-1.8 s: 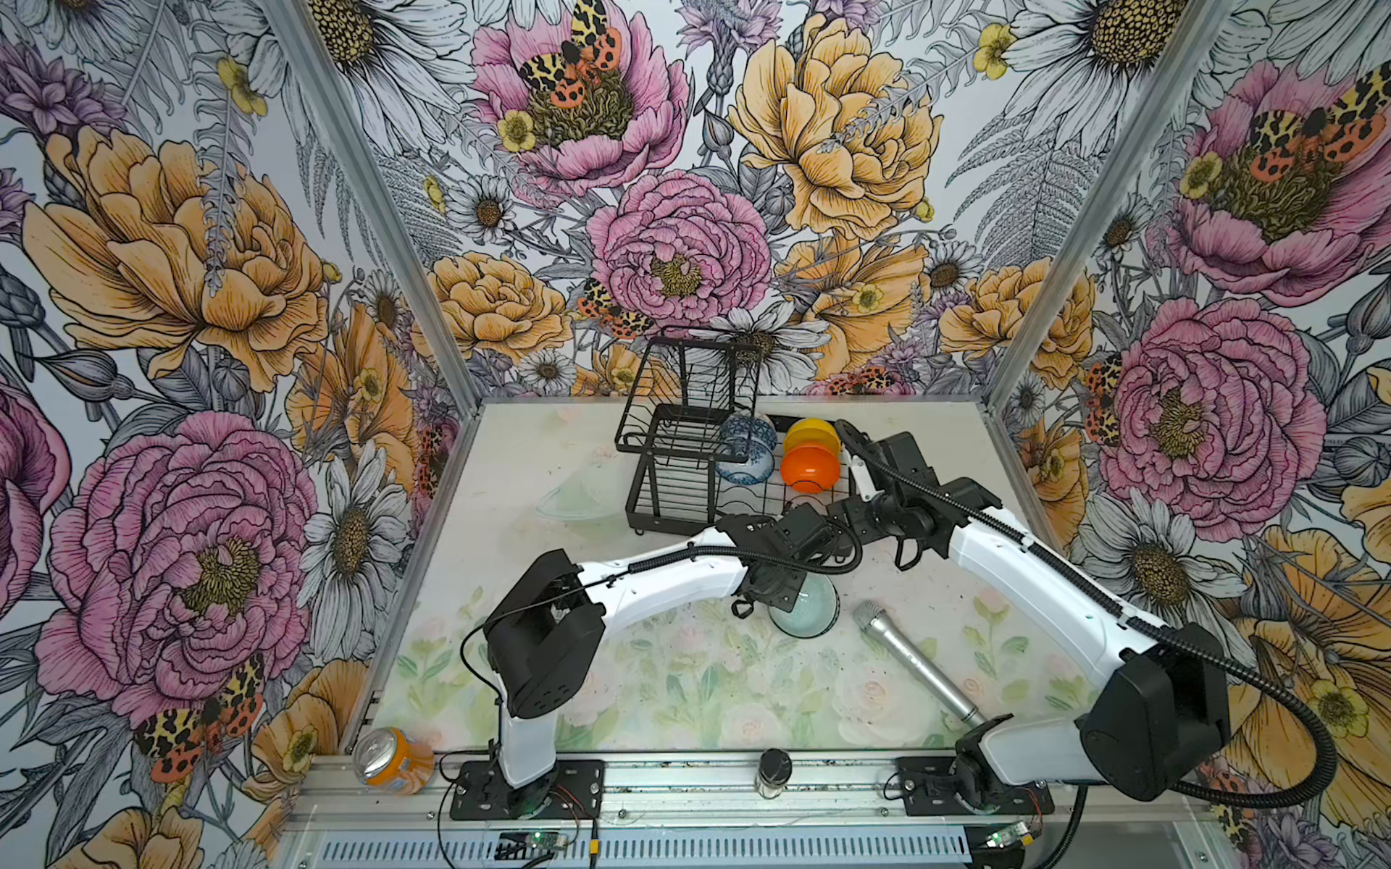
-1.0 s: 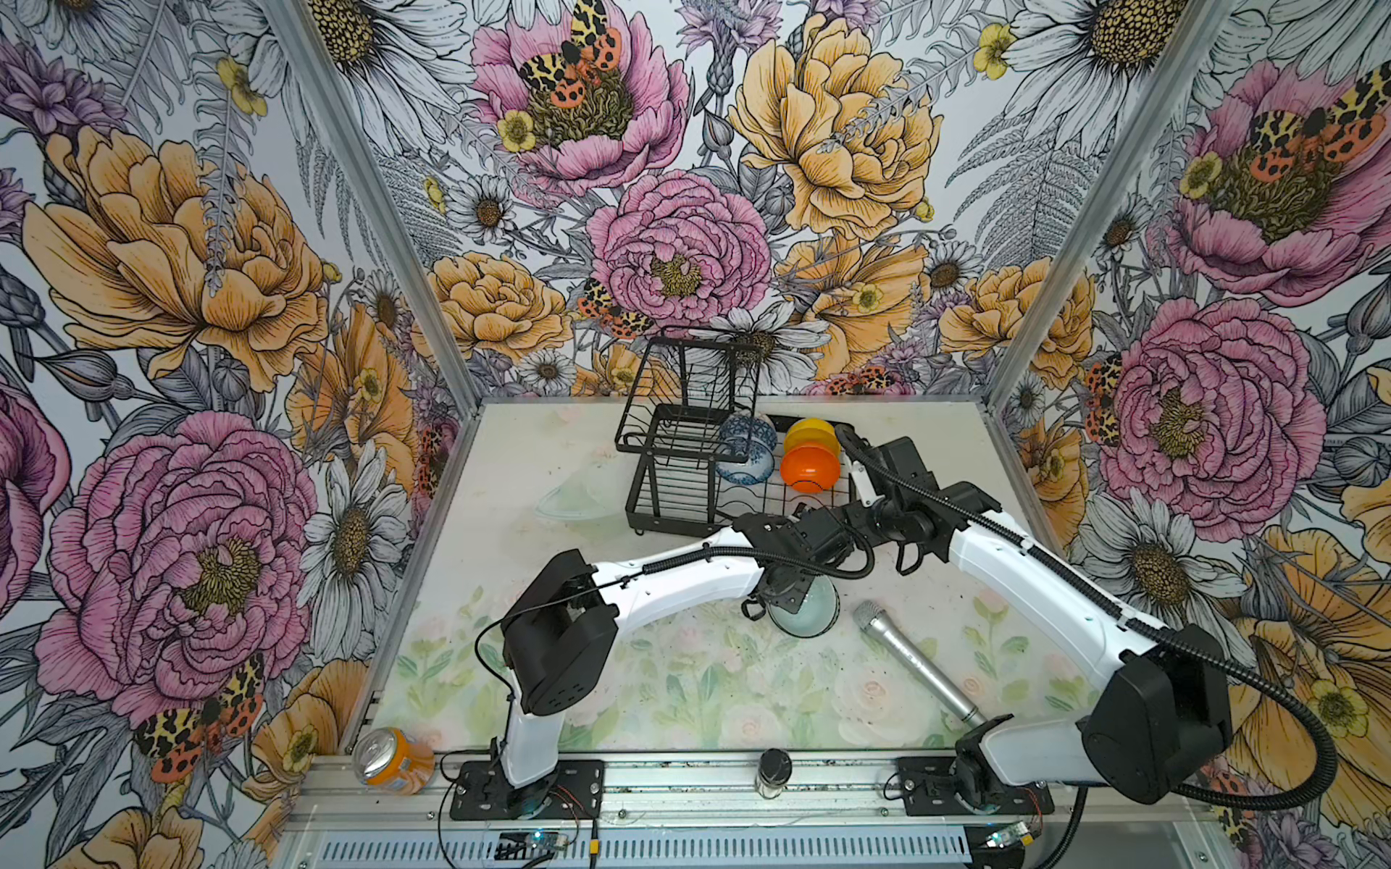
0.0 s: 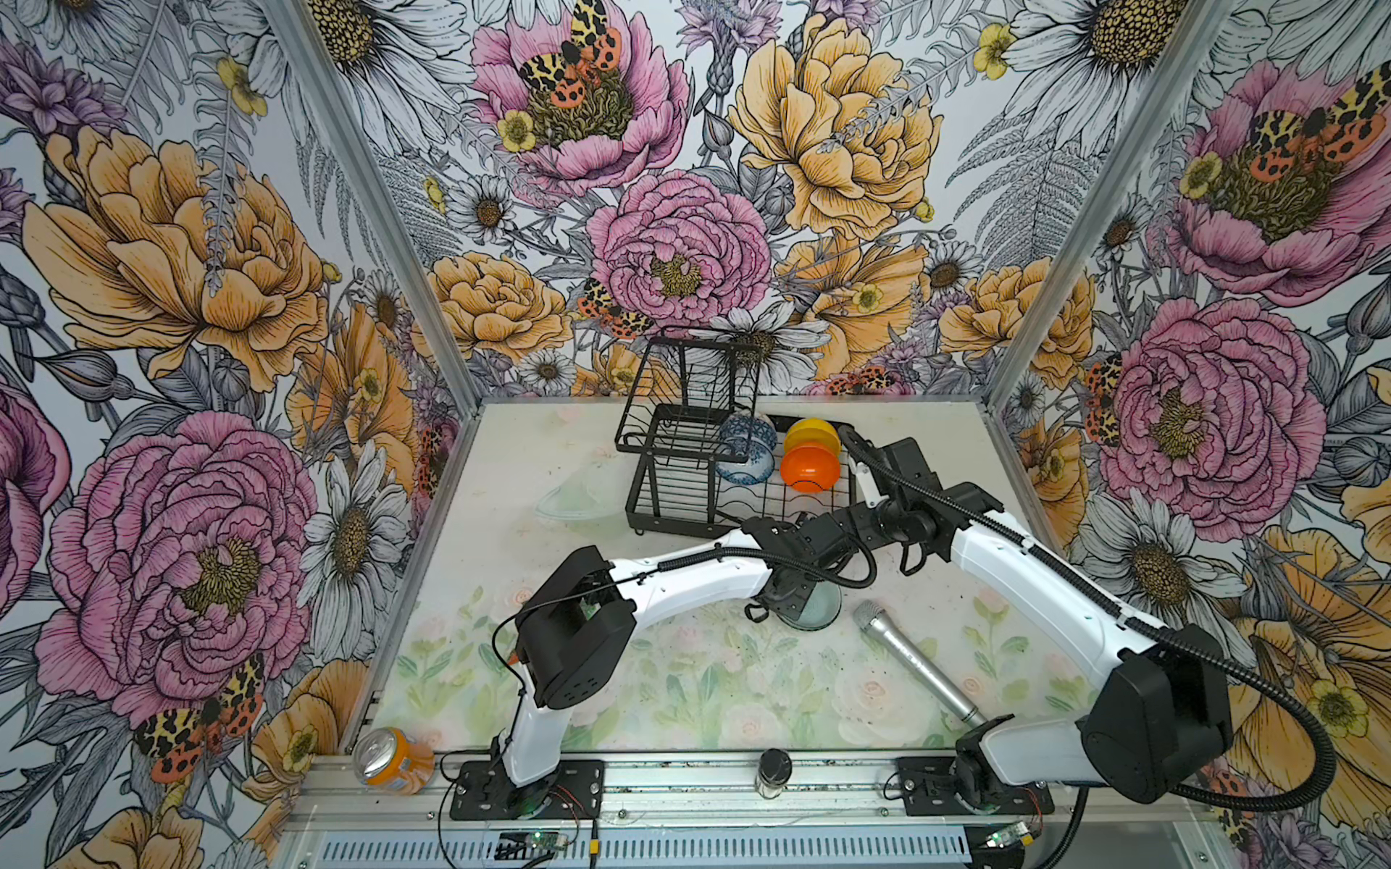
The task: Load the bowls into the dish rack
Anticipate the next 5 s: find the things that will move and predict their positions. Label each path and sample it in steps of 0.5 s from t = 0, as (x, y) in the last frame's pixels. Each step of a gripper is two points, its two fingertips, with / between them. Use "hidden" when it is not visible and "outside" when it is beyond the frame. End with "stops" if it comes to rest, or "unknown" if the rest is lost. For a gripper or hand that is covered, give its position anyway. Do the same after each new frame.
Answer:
pale green bowl: (806, 597) (813, 604) (806, 596) (795, 566) (782, 529) (784, 513) (787, 511) (795, 502) (802, 500) (781, 502) (766, 501)
robot's left gripper: (769, 589)/(779, 595) (781, 584)/(783, 586) (774, 576)/(776, 577) (763, 547)/(765, 548) (742, 515)/(744, 515) (748, 507)/(750, 507) (751, 506)/(753, 506) (701, 504)/(758, 519) (677, 506)/(732, 524) (665, 507)/(722, 521) (658, 509)/(716, 521)
robot's right gripper: (840, 529)/(895, 510) (841, 528)/(896, 509) (845, 521)/(901, 503) (835, 517)/(891, 503) (808, 513)/(861, 506) (799, 507)/(832, 508) (803, 506)/(810, 507) (821, 499)/(829, 498) (824, 481)/(831, 476) (812, 456)/(817, 450) (796, 466)/(800, 460)

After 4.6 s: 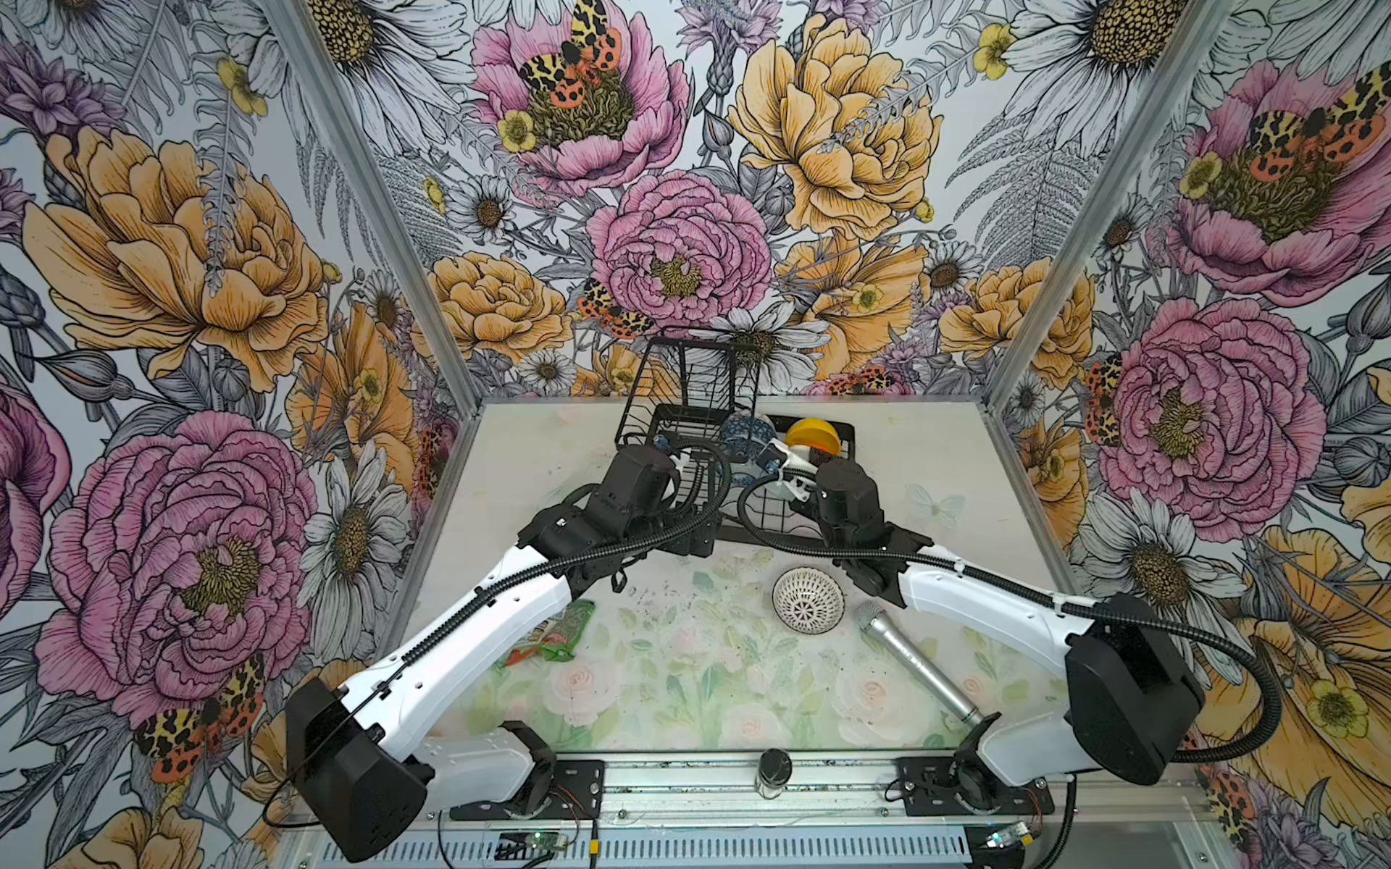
pale green bowl: (776, 502) (764, 501) (752, 500) (744, 499) stops
robot's right gripper: (810, 456)/(816, 450) (793, 467)/(797, 461) (782, 468)/(785, 463) (770, 464)/(773, 458) (766, 463)/(770, 458) (757, 462)/(761, 457) (752, 466)/(756, 460) (752, 472)/(757, 464) (751, 473)/(769, 450) (760, 486)/(792, 446) (782, 497)/(815, 454)

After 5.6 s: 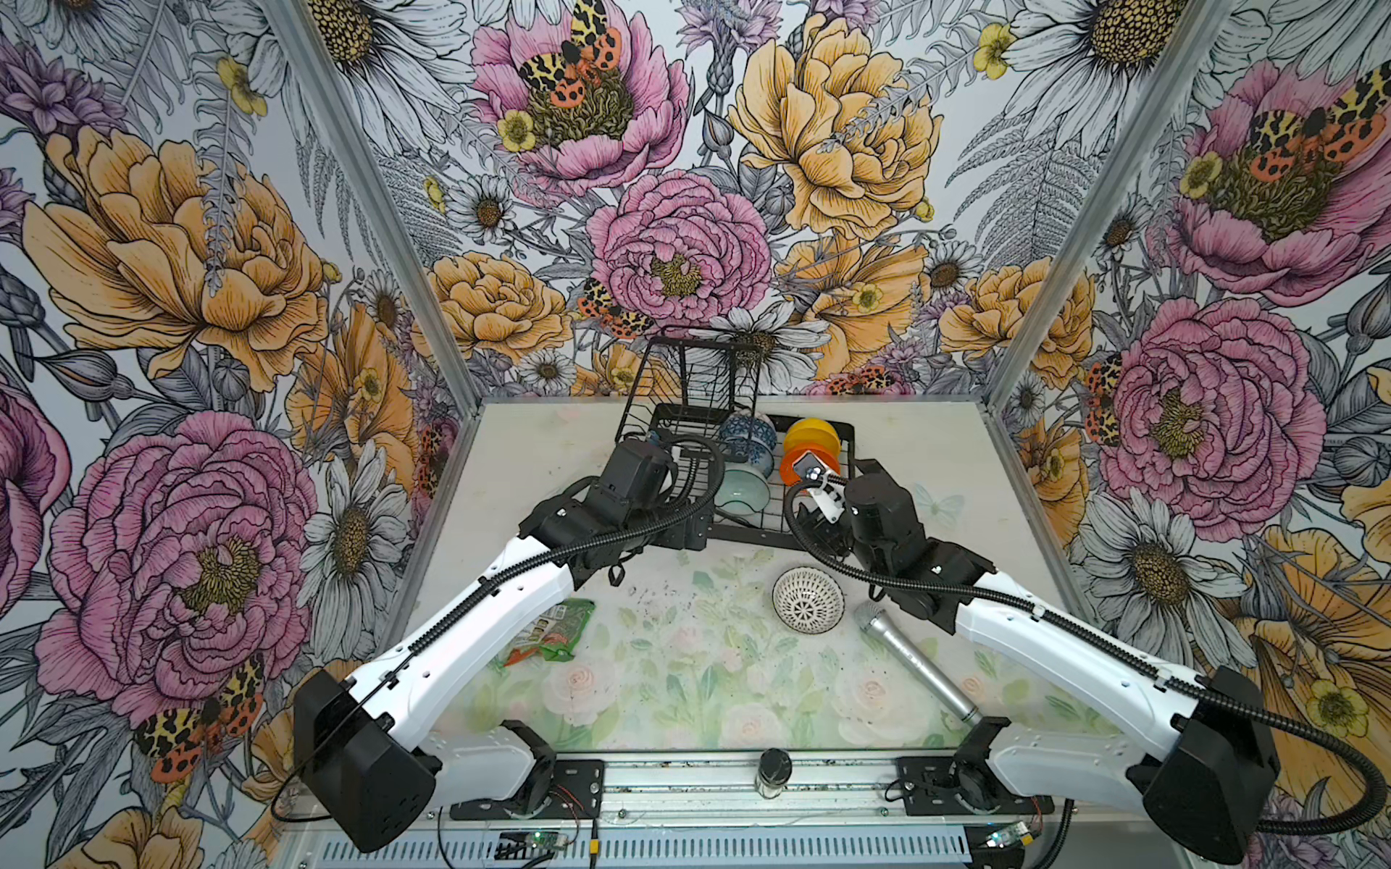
white patterned bowl: (809, 600) (809, 600) (809, 600) (809, 600) (810, 601) (810, 603) (809, 605) (807, 610) (797, 598) (782, 574) (784, 549)
robot's left gripper: (653, 508)/(711, 517) (686, 534)/(743, 550) (700, 557)/(756, 571) (726, 579)/(780, 597) (752, 588)/(795, 603) (759, 595)/(790, 606) (767, 601)/(787, 607) (780, 600)/(783, 601) (765, 588)/(767, 589) (748, 561)/(751, 562) (756, 528)/(759, 528)
robot's right gripper: (804, 504)/(854, 463) (820, 477)/(878, 455) (819, 500)/(876, 480) (818, 502)/(874, 482) (818, 504)/(874, 484) (820, 504)/(876, 484) (820, 509)/(875, 488) (821, 511)/(876, 490) (822, 507)/(878, 487) (822, 509)/(879, 489) (806, 517)/(861, 501)

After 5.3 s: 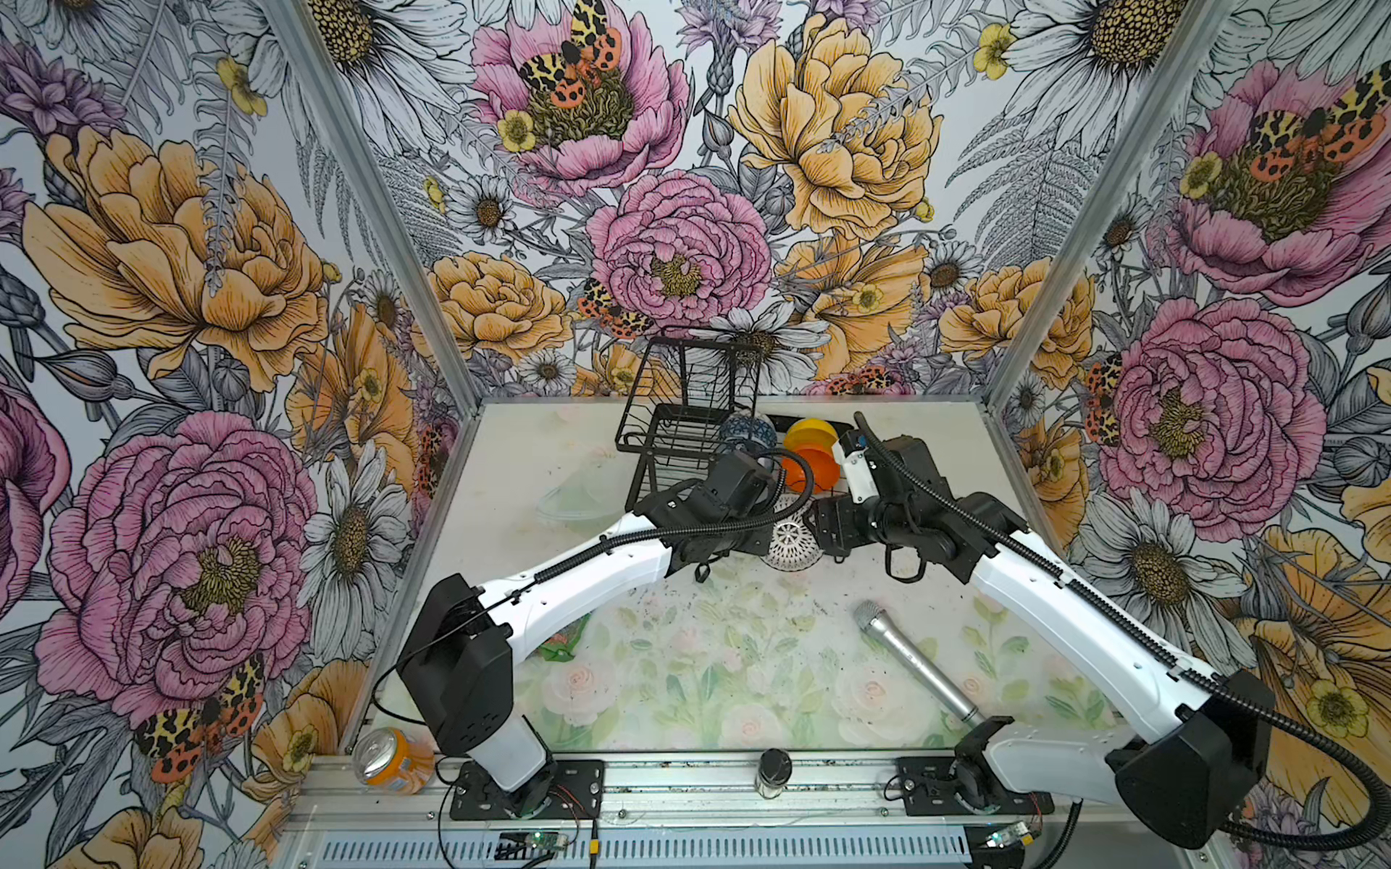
white patterned bowl: (789, 537) (794, 527) (797, 521) (800, 520) (806, 521) (827, 509) (820, 506) (812, 506) stops
robot's left gripper: (758, 523)/(761, 524) (765, 507)/(769, 508) (766, 510)/(769, 511) (754, 513)/(774, 517) (702, 501)/(760, 516) stops
robot's right gripper: (805, 518)/(855, 508) (804, 520)/(841, 514) (811, 515)/(818, 514) (812, 518)/(820, 517) (829, 514)/(837, 512) (861, 490)/(868, 485) (844, 467)/(850, 462) (836, 478)/(841, 472) (833, 477)/(837, 471) (827, 474)/(830, 468) (820, 484)/(824, 478)

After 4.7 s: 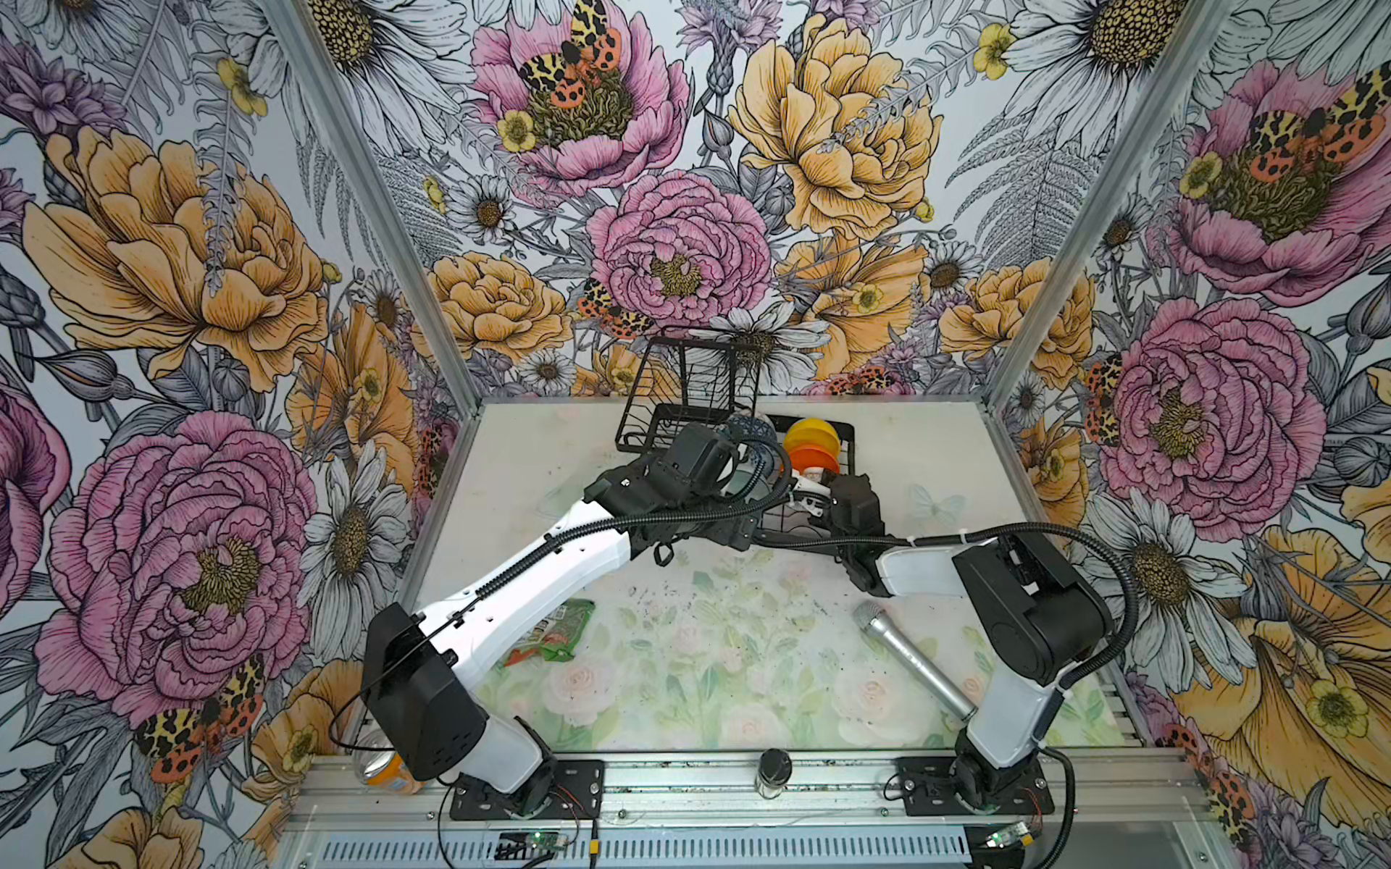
robot's left gripper: (702, 498)/(757, 521) (701, 497)/(756, 520) (700, 498)/(755, 521) (700, 499)/(755, 522) (697, 498)/(753, 521) (676, 493)/(733, 512) (608, 490)/(669, 503) (498, 526)/(561, 510) (492, 538)/(549, 520) (512, 512)/(567, 501) (513, 511)/(568, 500)
robot's right gripper: (825, 476)/(828, 470) (819, 484)/(823, 478) (820, 484)/(829, 472) (816, 487)/(838, 461) (819, 485)/(858, 445) (829, 493)/(872, 450) (869, 493)/(932, 467) (919, 521)/(984, 526) (903, 515)/(963, 518) stops

